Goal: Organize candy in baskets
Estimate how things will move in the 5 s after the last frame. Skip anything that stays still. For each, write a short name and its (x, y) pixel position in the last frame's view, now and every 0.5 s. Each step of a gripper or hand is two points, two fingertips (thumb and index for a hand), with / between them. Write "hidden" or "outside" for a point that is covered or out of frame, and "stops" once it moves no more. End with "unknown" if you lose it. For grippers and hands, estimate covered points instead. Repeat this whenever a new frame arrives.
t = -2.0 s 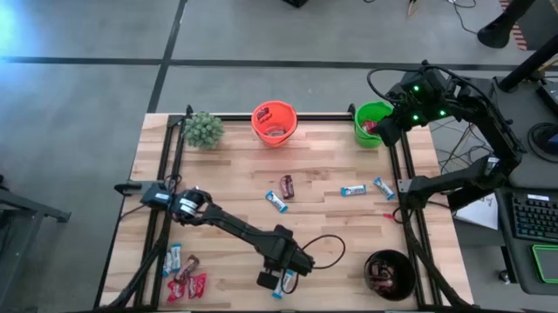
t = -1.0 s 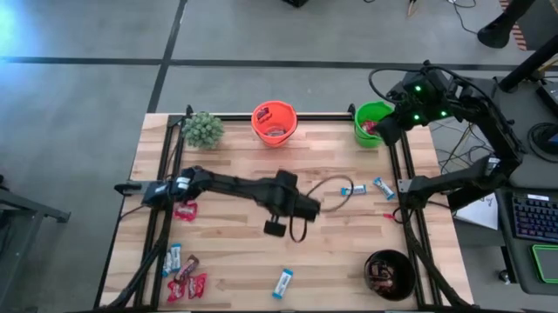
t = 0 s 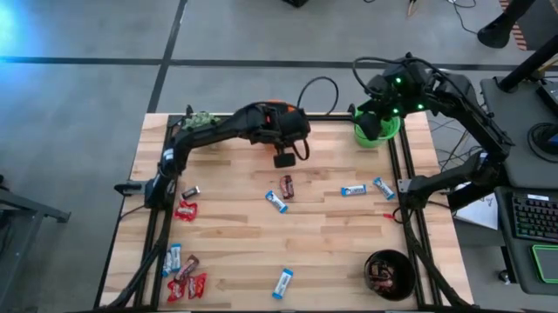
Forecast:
red wrapped candy: hidden (309, 110) (313, 108) (319, 105) (319, 105) (319, 105) (318, 105) (318, 105) (317, 104) (320, 98) (335, 95)
robot's left gripper: (289, 137)/(289, 137) (299, 120)/(299, 120) (307, 112)/(307, 112) (316, 108)/(316, 108) (315, 108)/(315, 108) (314, 106)/(314, 107) (314, 104)/(314, 105) (313, 104)/(313, 106) (307, 101)/(307, 107) (288, 94)/(289, 104) (260, 93)/(260, 103)
robot's right gripper: (351, 121)/(357, 111) (337, 117)/(343, 107) (325, 108)/(331, 100) (317, 107)/(323, 99) (314, 106)/(317, 102) (316, 104)/(316, 104) (316, 103)/(316, 103) (316, 103)/(316, 103) (316, 101)/(316, 101) (321, 96)/(321, 96) (335, 94)/(335, 94)

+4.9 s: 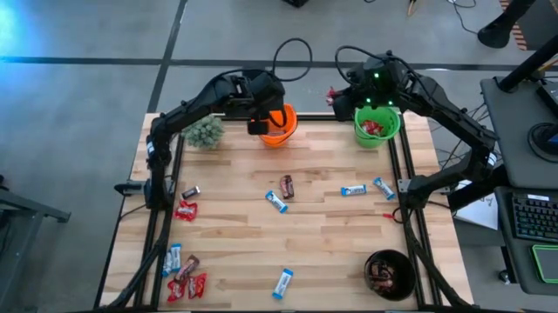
red wrapped candy: (332, 96) (348, 91) (361, 89) hidden hidden hidden hidden (369, 126) stops
robot's left gripper: (264, 94)/(265, 104) (250, 82)/(252, 91) (243, 75)/(245, 85) (242, 75)/(244, 85) (239, 73)/(241, 83) (238, 74)/(240, 83) (237, 74)/(240, 84) (237, 75)/(239, 85) (237, 75)/(239, 85) (237, 75)/(239, 85) (253, 93)/(254, 102)
robot's right gripper: (333, 95)/(333, 95) (347, 90)/(348, 90) (363, 92)/(364, 91) (376, 95)/(376, 95) (378, 107)/(378, 107) (379, 109)/(379, 108) (380, 112)/(380, 111) (380, 114)/(381, 114) (381, 116)/(382, 115) (379, 116)/(383, 113) (356, 120)/(359, 119)

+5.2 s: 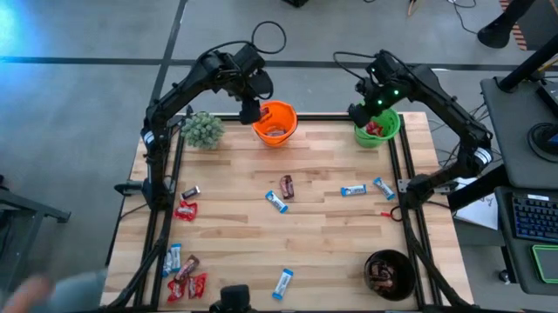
hand on the right: (42, 278)/(51, 284) (70, 162)/(77, 169) (98, 71)/(105, 78) outside outside outside outside outside outside outside outside
robot's left gripper: (258, 98)/(259, 106) (264, 103)/(267, 112) (264, 121)/(268, 129) (273, 148)/(278, 156) (276, 176)/(283, 184) (279, 210)/(286, 218) (277, 236)/(284, 244) (277, 255)/(286, 265) (276, 269)/(288, 278) (274, 279)/(285, 288) (277, 284)/(288, 292)
robot's right gripper: (352, 119)/(354, 117) (346, 115)/(348, 113) (346, 121)/(348, 119) (360, 132)/(362, 129) (368, 132)/(370, 128) stops

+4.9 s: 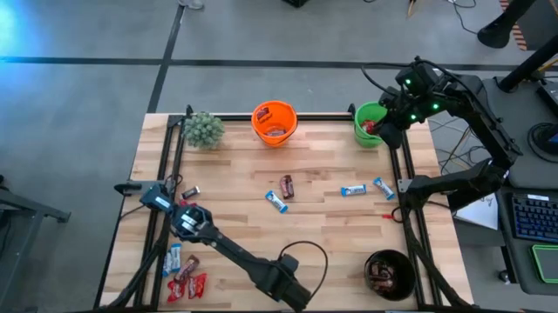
blue and white candy bar: hidden hidden hidden hidden hidden hidden (281, 213) (282, 173) (288, 150) (293, 127) (296, 118)
robot's left gripper: (276, 282)/(287, 291) (276, 285)/(287, 293) (276, 286)/(281, 290) (276, 288)/(277, 289) (266, 274)/(266, 275) (273, 254)/(273, 254) (276, 224)/(276, 224) (275, 179)/(275, 179) (267, 142)/(267, 142) (284, 122)/(284, 122) (295, 116)/(295, 116)
robot's right gripper: (372, 132)/(373, 129) (373, 132)/(374, 129) (374, 132)/(376, 129) (374, 132)/(375, 129) (373, 131)/(374, 128) (371, 130)/(372, 127) (367, 129)/(368, 126) (356, 134)/(357, 129) (329, 130)/(328, 121) (315, 123)/(314, 114) (310, 117)/(309, 108)

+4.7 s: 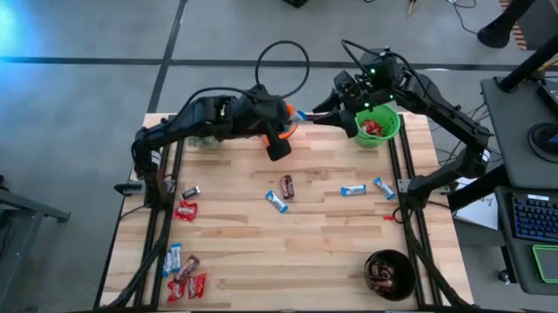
blue and white candy bar: (296, 118) (296, 117) (297, 116) (295, 115) (292, 112) (289, 108) (281, 101) (283, 92) (282, 97) (280, 105) (279, 125)
robot's left gripper: (289, 120)/(289, 120) (294, 112)/(294, 112) (299, 113)/(299, 113) (294, 112)/(294, 112) (294, 111)/(294, 111) (289, 104)/(290, 108) (270, 105)/(272, 113) (264, 109)/(266, 118) (263, 110)/(265, 118) stops
robot's right gripper: (314, 122)/(313, 113) (309, 117)/(308, 108) (298, 111)/(298, 103) (297, 107)/(297, 107) (296, 106)/(296, 105) (295, 96)/(295, 96) (283, 89)/(284, 89) (284, 82)/(285, 82) (281, 89)/(282, 89) (277, 96)/(278, 95) (285, 104)/(288, 100)

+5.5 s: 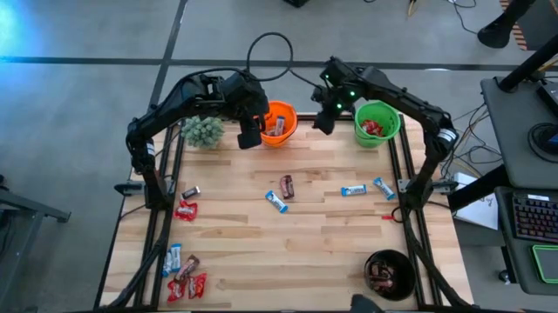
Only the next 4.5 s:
robot's right gripper: (313, 127)/(315, 122) (332, 145)/(334, 141) (345, 160)/(347, 155) (359, 175)/(363, 168) (361, 187)/(363, 179) (358, 192)/(357, 183) (357, 192)/(357, 183) (353, 191)/(353, 182) stops

